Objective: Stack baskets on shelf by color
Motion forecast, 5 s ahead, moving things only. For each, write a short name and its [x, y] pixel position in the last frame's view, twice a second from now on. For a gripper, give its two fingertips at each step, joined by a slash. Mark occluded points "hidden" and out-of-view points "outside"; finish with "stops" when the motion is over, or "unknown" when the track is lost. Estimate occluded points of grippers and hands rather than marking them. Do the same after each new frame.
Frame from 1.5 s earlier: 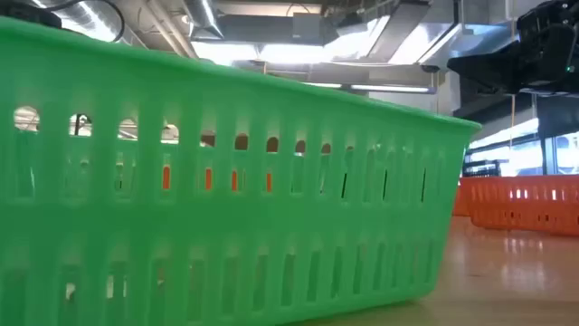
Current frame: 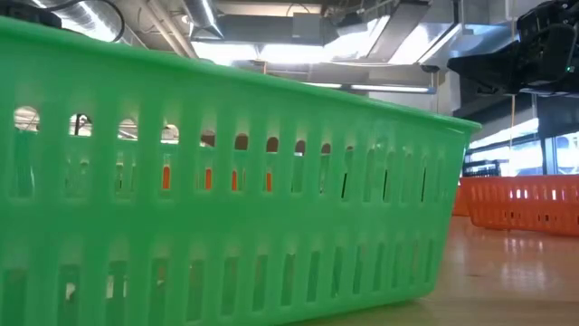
robot's left gripper: [157, 113]/[157, 113] [157, 113]/[157, 113] [157, 113]/[157, 113] [157, 113]/[157, 113] [157, 113]/[157, 113] [158, 103]/[158, 103] [155, 81]/[155, 81] [149, 63]/[149, 63] [148, 69]/[148, 69] stops
robot's right gripper: [446, 64]/[446, 64] [448, 62]/[447, 62] [449, 38]/[449, 38] [441, 53]/[441, 53] [479, 62]/[479, 62] [466, 84]/[468, 85] [451, 112]/[456, 114] [461, 158]/[464, 160] [478, 149]/[472, 156] [487, 155]/[474, 160] [487, 187]/[473, 190]

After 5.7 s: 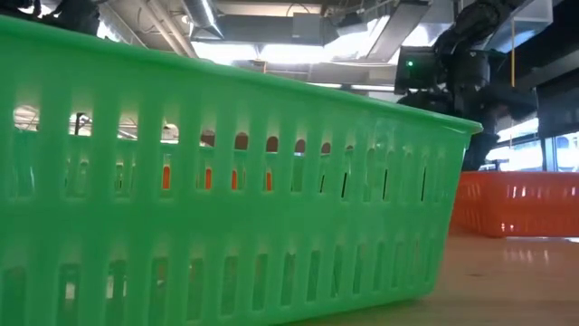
orange plastic basket: [516, 204] [490, 142] [388, 85] [355, 85] [360, 114] hidden hidden hidden hidden hidden hidden
robot's left gripper: [148, 68]/[148, 68] [150, 52]/[150, 52] [164, 51]/[164, 51] [167, 44]/[167, 44] [167, 41]/[167, 41] [167, 41]/[167, 41] [167, 41]/[167, 41] [168, 40]/[168, 40] [166, 60]/[168, 56] [119, 92]/[125, 87] [104, 100]/[108, 93]
robot's right gripper: [460, 185]/[460, 185] [440, 126]/[439, 126] [388, 67]/[388, 67] [359, 76]/[359, 76] [364, 105]/[364, 105] [361, 108]/[360, 108] [359, 104]/[357, 105] [364, 52]/[362, 54] [382, 9]/[379, 13] outside outside

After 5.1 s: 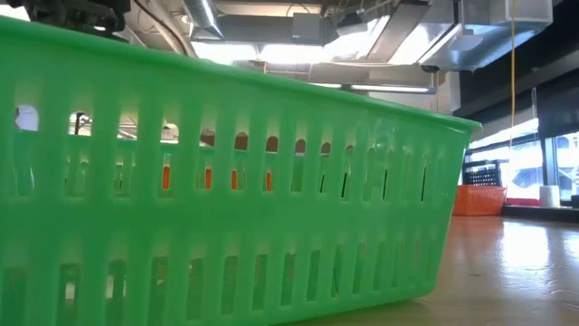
green plastic basket: hidden hidden hidden hidden hidden hidden hidden [235, 13] [268, 63] [294, 104] hidden
robot's left gripper: [101, 106]/[105, 99] [99, 134]/[100, 128] [101, 151]/[103, 147] [103, 161]/[105, 158] [100, 177]/[103, 175] [98, 191]/[98, 191] [160, 84]/[160, 84] [239, 25]/[239, 25] [277, 79]/[277, 79] [288, 113]/[288, 113] [289, 114]/[289, 114]

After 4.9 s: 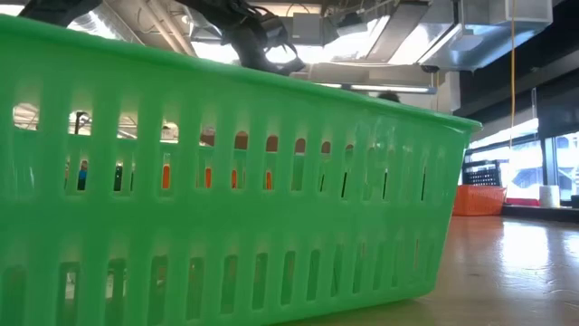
robot's left gripper: [289, 113]/[289, 113] [289, 114]/[289, 114] [284, 117]/[284, 117] [283, 117]/[288, 114] [282, 81]/[285, 78] [295, 61]/[295, 59] [304, 106]/[304, 106] [318, 100]/[318, 100] [300, 49]/[300, 49] [202, 49]/[202, 49] [161, 91]/[161, 91]

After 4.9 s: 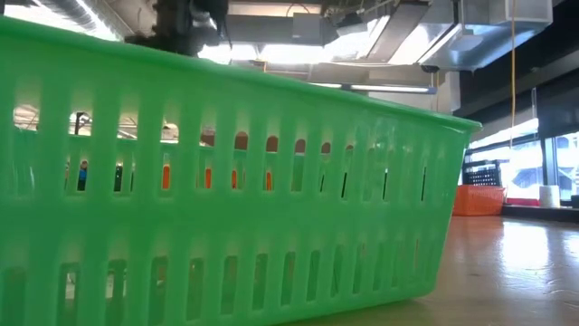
robot's left gripper: [172, 83]/[172, 83] [156, 121]/[156, 121] [155, 129]/[155, 129] [149, 150]/[155, 150] [147, 171]/[152, 171] [149, 172]/[154, 172] [148, 177]/[152, 177] [147, 181]/[152, 182] [145, 186]/[150, 186] [144, 185]/[148, 186] [141, 175]/[141, 175]

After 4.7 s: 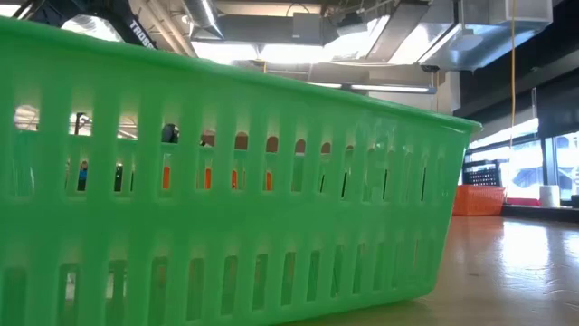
dark plastic basket: hidden hidden hidden hidden [208, 72] [244, 72] hidden hidden hidden hidden hidden
robot's left gripper: [145, 185]/[146, 185] [147, 155]/[147, 155] [156, 104]/[156, 104] [173, 65]/[173, 65] [210, 54]/[210, 54] [244, 54]/[244, 54] [244, 86]/[244, 86] [249, 90]/[248, 90] [255, 73]/[255, 71] outside outside
robot's right gripper: outside outside outside outside outside outside outside outside outside outside [466, 19]/[463, 29]

